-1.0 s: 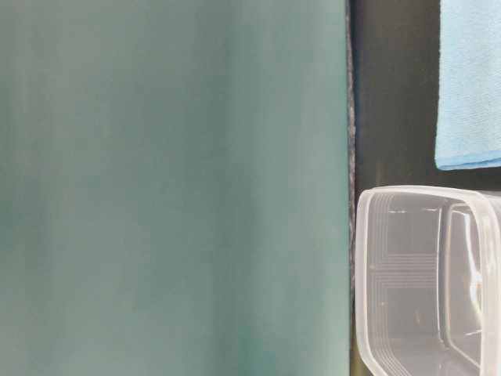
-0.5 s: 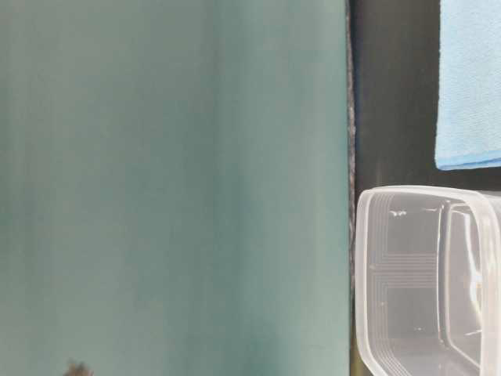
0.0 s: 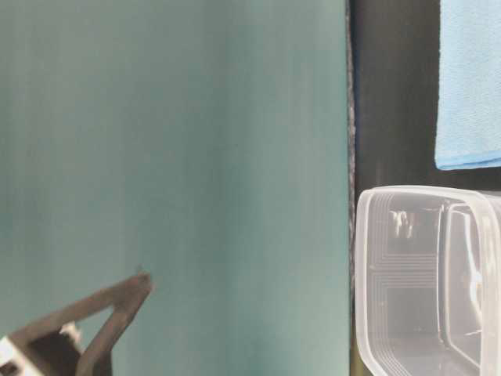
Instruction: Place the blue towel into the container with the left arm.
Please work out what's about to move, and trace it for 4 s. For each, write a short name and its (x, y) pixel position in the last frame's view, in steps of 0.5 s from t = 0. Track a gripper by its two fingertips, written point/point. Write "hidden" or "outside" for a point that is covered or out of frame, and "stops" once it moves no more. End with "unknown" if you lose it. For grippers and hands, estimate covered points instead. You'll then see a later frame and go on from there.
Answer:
blue towel: (471, 82) (471, 82) (471, 82) (473, 82) (481, 78) (307, 85) (169, 235) (288, 260) (408, 285)
black robot gripper: (149, 284)/(145, 276) (246, 129)/(243, 122) (413, 39)/(410, 32) (499, 40)/(499, 37) (499, 42)/(499, 39) (274, 67)/(271, 61) (146, 231)/(144, 226) (204, 260)/(196, 250) (262, 289)/(248, 274)

